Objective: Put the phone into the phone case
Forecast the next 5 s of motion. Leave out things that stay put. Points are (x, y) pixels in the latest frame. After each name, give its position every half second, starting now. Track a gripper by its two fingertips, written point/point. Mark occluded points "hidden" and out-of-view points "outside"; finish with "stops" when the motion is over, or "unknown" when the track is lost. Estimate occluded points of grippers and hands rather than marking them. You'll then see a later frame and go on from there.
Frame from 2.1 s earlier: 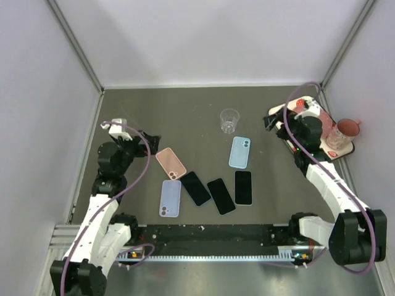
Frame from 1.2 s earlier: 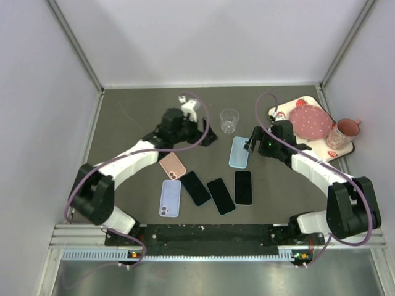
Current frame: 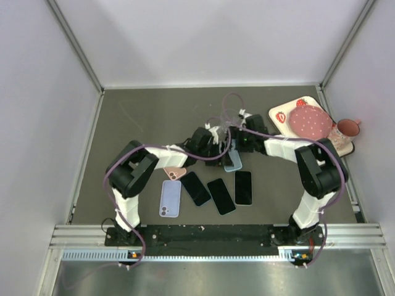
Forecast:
light blue phone case: (232, 156) (219, 162) (216, 162) (216, 160) (218, 157) (212, 157) (207, 157) stops
robot's left gripper: (223, 164)/(233, 165) (210, 165)/(224, 166) (190, 147)/(204, 150) (199, 151)/(206, 153) (203, 151)/(203, 151) (195, 154)/(195, 154) (178, 155)/(193, 154) (189, 149)/(203, 152) (183, 156)/(196, 159) (187, 163)/(198, 166) (213, 161)/(223, 165)
robot's right gripper: (221, 149)/(235, 150) (205, 153)/(220, 151) (221, 136)/(238, 136) (237, 144)/(254, 145) (235, 145)/(253, 146) (234, 146)/(251, 148) (233, 147)/(250, 148) (233, 148)/(250, 150) (231, 152)/(247, 153) (237, 170)/(253, 172) (246, 190)/(262, 198)

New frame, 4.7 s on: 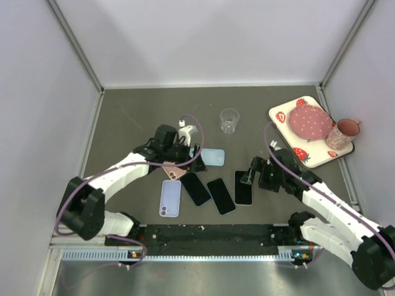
black phone with silver rim: (243, 187) (243, 187) (243, 187) (241, 185) (239, 178) (240, 178) (243, 179) (242, 179) stops
robot's left gripper: (196, 165)/(207, 169) (228, 156)/(237, 161) (240, 165)/(247, 169) (235, 167)/(243, 172) (228, 168)/(236, 172) (225, 175)/(233, 177) (223, 171)/(233, 175) (219, 167)/(229, 169) (223, 171)/(231, 172) (226, 171)/(232, 172) (227, 169)/(232, 170)
robot's right gripper: (242, 180)/(258, 185) (245, 194)/(260, 203) (239, 197)/(252, 208) (235, 191)/(246, 203) (240, 180)/(254, 190) (244, 168)/(259, 177) (245, 166)/(262, 174) (248, 176)/(264, 184) (247, 181)/(262, 189) (245, 178)/(258, 185) (245, 178)/(257, 185)

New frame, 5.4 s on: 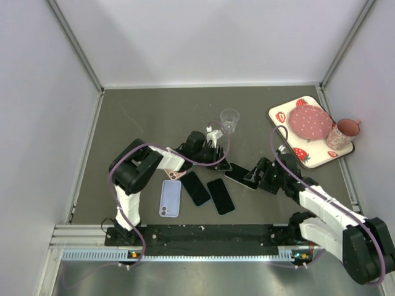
black phone with silver rim: (242, 176) (245, 176) (243, 176) (236, 162) (214, 153) (196, 147) (196, 148) (196, 149) (197, 150) (200, 151) (224, 156)
robot's left gripper: (229, 168)/(233, 169) (239, 183)/(240, 184) (237, 184)/(237, 184) (231, 167)/(231, 167) (202, 157)/(203, 157) (191, 155)/(191, 155) (190, 156)/(190, 157) (190, 157)/(190, 157) (190, 158)/(190, 158) (188, 156)/(191, 158) (175, 149)/(185, 149)
robot's right gripper: (245, 178)/(258, 186) (245, 179)/(257, 186) (245, 179)/(258, 187) (244, 159)/(258, 164) (237, 153)/(248, 153) (222, 154)/(228, 152) (214, 153)/(218, 151) (210, 149)/(210, 149) (209, 151)/(209, 151) (213, 151)/(213, 151) (235, 156)/(235, 156)

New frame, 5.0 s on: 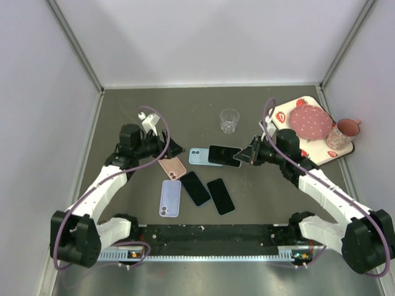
light blue phone case: (207, 157) (207, 157) (207, 158) (210, 160) (216, 164) (220, 168) stops
black phone with silver rim: (225, 156) (229, 162) (231, 164) (231, 164) (231, 164) (231, 164) (229, 163) (226, 161) (221, 161) (219, 166) (218, 164)
robot's left gripper: (175, 149)/(184, 149) (187, 150)/(194, 150) (190, 155)/(191, 155) (193, 156)/(193, 156) (201, 164)/(201, 164) (200, 169)/(207, 169) (192, 158)/(204, 158) (183, 153)/(190, 152) (187, 152)/(192, 152) (192, 156)/(197, 155) (193, 156)/(199, 156)
robot's right gripper: (235, 156)/(235, 156) (239, 161)/(239, 161) (240, 164)/(241, 164) (241, 162)/(241, 163) (241, 163)/(241, 163) (240, 163)/(240, 163) (238, 162)/(239, 162) (236, 161)/(236, 161) (231, 159)/(231, 159) (229, 165)/(229, 165) (227, 161)/(227, 161)

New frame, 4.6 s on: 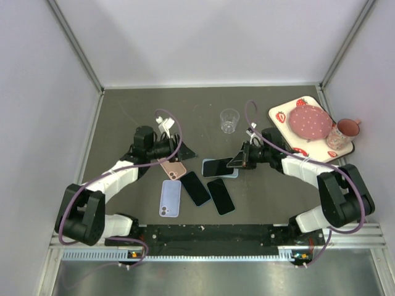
robot's left gripper: (193, 156)/(198, 155) (193, 157)/(199, 156) (194, 159)/(200, 159) (197, 163)/(204, 163) (198, 167)/(205, 166) (201, 164)/(208, 164) (203, 163)/(210, 163) (201, 160)/(210, 161) (200, 155)/(208, 157) (213, 161)/(219, 163) (219, 166)/(223, 168)

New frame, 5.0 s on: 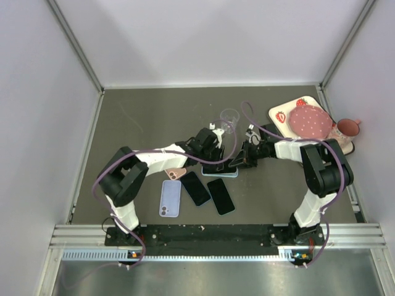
robot's left gripper: (218, 167)/(223, 168) (222, 166)/(225, 167) (225, 166)/(227, 166) (226, 166)/(228, 167) (226, 166)/(229, 166) (226, 166)/(228, 167) (225, 167)/(227, 167) (224, 168)/(226, 168) (223, 169)/(225, 169) stops
robot's right gripper: (231, 168)/(231, 168) (231, 169)/(233, 170) (231, 169)/(235, 170) (235, 169)/(240, 170) (239, 166)/(249, 168) (238, 165)/(246, 168) (236, 171)/(242, 174) (235, 173)/(237, 174) (235, 173)/(236, 174) (235, 174)/(236, 174) (234, 171)/(241, 171)

